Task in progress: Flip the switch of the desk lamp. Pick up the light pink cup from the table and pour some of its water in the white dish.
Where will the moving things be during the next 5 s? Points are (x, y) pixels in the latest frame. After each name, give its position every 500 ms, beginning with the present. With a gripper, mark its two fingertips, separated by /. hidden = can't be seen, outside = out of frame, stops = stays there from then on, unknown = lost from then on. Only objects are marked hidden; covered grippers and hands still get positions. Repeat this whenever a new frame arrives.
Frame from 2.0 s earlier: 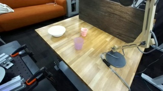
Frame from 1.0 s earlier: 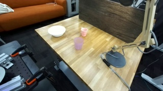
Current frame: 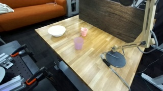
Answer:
gripper: outside outside (83, 10)/(71, 5) (88, 12)/(77, 6) (101, 28)/(91, 21) (102, 27)/(92, 20) (105, 36)/(96, 28) (108, 42)/(99, 33) (107, 42)/(99, 34) (109, 53)/(102, 42) (111, 55)/(104, 45)

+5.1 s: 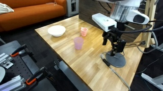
wooden desk lamp with grey base: (136, 36) (136, 36) (136, 36) (136, 36) (138, 36) (138, 36) (138, 36) (138, 36) (141, 36) stops
gripper: (111, 55)/(104, 45) (111, 56)/(103, 46) (109, 59)/(104, 50) (108, 60)/(106, 57) (108, 61)/(108, 60) (106, 61)/(106, 61) (105, 61)/(105, 61) (105, 62)/(105, 62) (108, 62)/(108, 62) (108, 61)/(107, 61) (107, 61)/(107, 61)

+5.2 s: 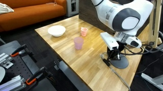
gripper: (107, 61)/(107, 61) (108, 61)/(108, 61) (106, 61)/(106, 60) (106, 61)/(106, 61) (106, 61)/(106, 61) (107, 64)/(107, 64) (103, 63)/(103, 63) (100, 62)/(100, 61) (97, 54)/(97, 53) (94, 42)/(93, 40) (93, 43)/(92, 40)

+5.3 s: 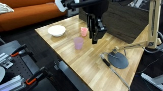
gripper: (94, 43)/(91, 38) (90, 18)/(81, 13) (84, 7)/(73, 4) (84, 7)/(73, 4) (84, 1)/(73, 0) outside outside/(72, 0) outside/(73, 1) (84, 2)/(74, 3) (82, 3)/(73, 4) (81, 5)/(71, 5)

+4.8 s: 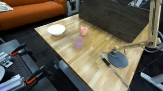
gripper: (81, 4)/(71, 5) (81, 5)/(71, 5) (83, 6)/(73, 7) (87, 11)/(77, 14) (87, 11)/(78, 14) (86, 15)/(77, 19) (84, 20)/(76, 23) (86, 22)/(78, 25) (88, 24)/(80, 27) (87, 27)/(80, 29) (88, 26)/(80, 29)

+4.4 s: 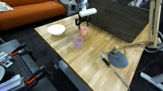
light pink cup: (84, 31) (84, 31) (84, 31) (84, 31) (85, 31) (85, 30) (85, 25) (82, 19) (78, 14) (74, 10) (67, 10)
gripper: (87, 26)/(80, 29) (87, 27)/(80, 29) (87, 26)/(80, 28) (85, 29)/(82, 30) (84, 29)/(83, 30) (84, 29)/(83, 30) (84, 23)/(83, 24) (80, 15)/(78, 16) (74, 8)/(73, 9) (73, 8)/(72, 9) (66, 7)/(65, 8)

